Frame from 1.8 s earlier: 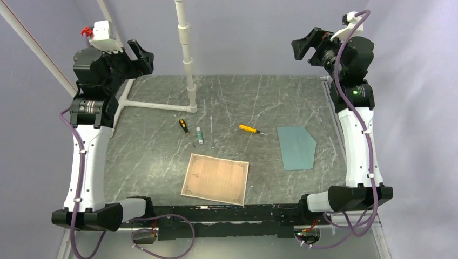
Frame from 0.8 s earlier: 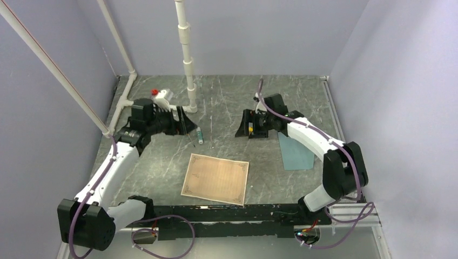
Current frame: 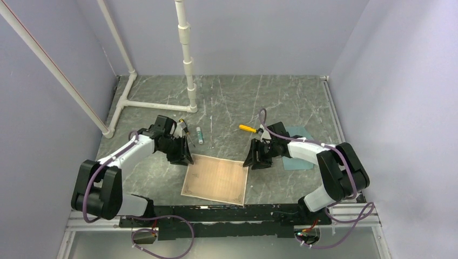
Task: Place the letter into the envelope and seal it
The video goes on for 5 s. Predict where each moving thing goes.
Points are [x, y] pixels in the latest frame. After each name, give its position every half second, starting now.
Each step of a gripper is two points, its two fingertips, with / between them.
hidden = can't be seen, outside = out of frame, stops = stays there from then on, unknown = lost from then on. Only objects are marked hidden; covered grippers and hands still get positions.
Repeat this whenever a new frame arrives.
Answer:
cream paper letter: [215, 180] [215, 179] [218, 164] [230, 124] [242, 83] [241, 72] [239, 67] [237, 66] [230, 79] [223, 94] [228, 96]
robot's left gripper: [187, 164]/[193, 163] [184, 172]/[189, 171] [182, 170]/[189, 168] [183, 129]/[198, 120] [211, 103]/[213, 86] [228, 95]/[225, 74] [226, 90]/[222, 77] [218, 72]/[218, 72] [201, 70]/[201, 70] [209, 83]/[209, 83] [211, 82]/[211, 82]
robot's right gripper: [244, 165]/[252, 168] [240, 165]/[245, 167] [241, 160]/[241, 160] [250, 107]/[250, 107] [255, 70]/[255, 70] [256, 57]/[256, 57] [257, 56]/[257, 56] [260, 57]/[260, 58] [265, 68]/[273, 80] [259, 84]/[268, 85] [256, 78]/[258, 79]

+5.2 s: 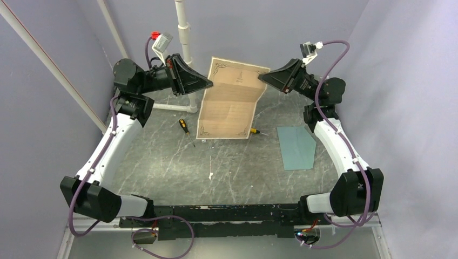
cream paper letter: [230, 99] [242, 80] [242, 78] [241, 78] [239, 82] [234, 94] [233, 104] [229, 111] [227, 113] stops
robot's left gripper: [212, 81]/[212, 81] [210, 80]/[212, 86] [210, 79]/[212, 86] [212, 80]/[213, 85] [214, 85]/[214, 85] [214, 82]/[214, 82] [212, 89]/[212, 89] [211, 99]/[211, 99] [209, 91]/[210, 95] [190, 84]/[202, 90] [205, 86]/[206, 93]
robot's right gripper: [259, 75]/[258, 75] [265, 62]/[265, 62] [269, 56]/[269, 56] [267, 57]/[267, 57] [264, 61]/[263, 61] [262, 96]/[258, 81] [242, 84]/[246, 75] [231, 102]/[232, 99] [234, 104]/[234, 104] [236, 97]/[236, 96] [232, 105]/[232, 104]

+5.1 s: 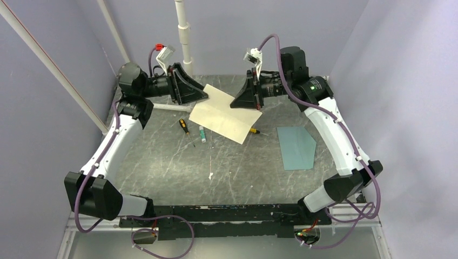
cream paper letter: [225, 114] [222, 113] [223, 107] [227, 100] [226, 103] [223, 103] [221, 106] [223, 112] [215, 115] [213, 119] [217, 117]
robot's left gripper: [208, 90]/[208, 94] [208, 94]/[208, 94] [208, 99]/[208, 101] [206, 96]/[207, 97] [208, 92]/[208, 92] [208, 92]/[208, 92] [204, 96]/[204, 96] [204, 99]/[204, 99] [204, 104]/[204, 104] [203, 106]/[203, 107] [204, 101]/[203, 110]
robot's right gripper: [230, 105]/[230, 105] [226, 105]/[227, 104] [228, 96]/[229, 96] [231, 92]/[231, 92] [230, 94]/[230, 93] [229, 107]/[230, 96] [229, 106]/[230, 94] [220, 107]/[223, 94] [218, 114]/[218, 106] [219, 118]/[219, 116] [220, 116]/[220, 116]

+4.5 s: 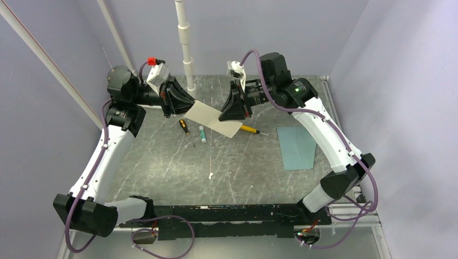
cream paper letter: [213, 119] [217, 117] [218, 112] [214, 106] [213, 103] [213, 96] [212, 89] [208, 89] [204, 93] [199, 95] [196, 100]
robot's left gripper: [203, 106]/[203, 107] [204, 100]/[203, 110] [203, 105]/[200, 126] [205, 95]/[205, 108] [205, 92]/[205, 92] [204, 87]/[204, 90] [182, 75]/[195, 74] [182, 82]/[193, 74] [188, 86]/[194, 77] [191, 88]/[191, 88] [183, 95]/[183, 95]
robot's right gripper: [219, 119]/[219, 116] [220, 116]/[220, 115] [224, 110]/[224, 110] [220, 110]/[220, 110] [218, 109]/[219, 107] [221, 117]/[221, 117] [225, 96]/[225, 96] [222, 96]/[222, 96] [219, 99]/[219, 98] [213, 109]/[217, 103] [242, 101]/[258, 94]

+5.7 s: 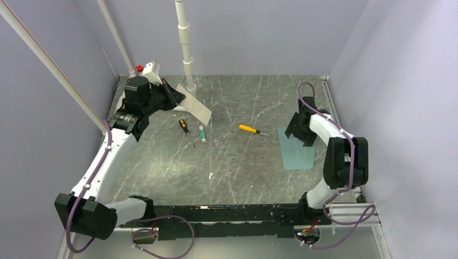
cream paper letter: [192, 105] [191, 105] [191, 106] [190, 106] [190, 107] [190, 107] [200, 111] [210, 116] [210, 110] [232, 95] [245, 114]
teal envelope: [296, 148] [293, 151] [289, 153] [278, 162] [259, 166] [234, 155] stops
robot's left gripper: [184, 95]/[184, 95] [184, 97]/[184, 97] [183, 97]/[183, 97] [183, 97]/[183, 97] [183, 98]/[183, 98] [182, 97]/[182, 97] [193, 101]/[193, 101] [203, 105]/[203, 105] [203, 93]/[204, 106] [191, 84]/[202, 86] [199, 119]/[209, 115]
robot's right gripper: [290, 137]/[304, 145] [291, 144]/[305, 152] [284, 150]/[296, 157] [266, 164]/[279, 169] [246, 172]/[260, 174] [225, 160]/[237, 159] [220, 125]/[233, 120] [214, 121]/[216, 115] [213, 116]/[213, 116] [236, 85]/[237, 85] [244, 114]/[245, 114]

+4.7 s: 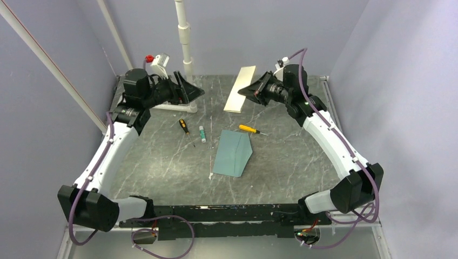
cream paper letter: [240, 89] [248, 127] [245, 148] [246, 148] [245, 150] [244, 151] [244, 152] [241, 157] stops
robot's left gripper: [192, 91]/[203, 91] [206, 132]/[215, 130] [207, 154]/[216, 152] [205, 165]/[213, 163] [208, 167]/[214, 165] [208, 167]/[214, 165] [209, 168]/[213, 166] [209, 168]/[212, 167] [209, 168]/[211, 167] [208, 166]/[215, 163] [210, 164]/[211, 164]
robot's right gripper: [239, 92]/[239, 92] [247, 130]/[247, 130] [244, 150]/[245, 150] [251, 151]/[251, 151] [248, 152]/[248, 152] [243, 153]/[244, 153] [241, 153]/[241, 153] [238, 160]/[238, 160] stops

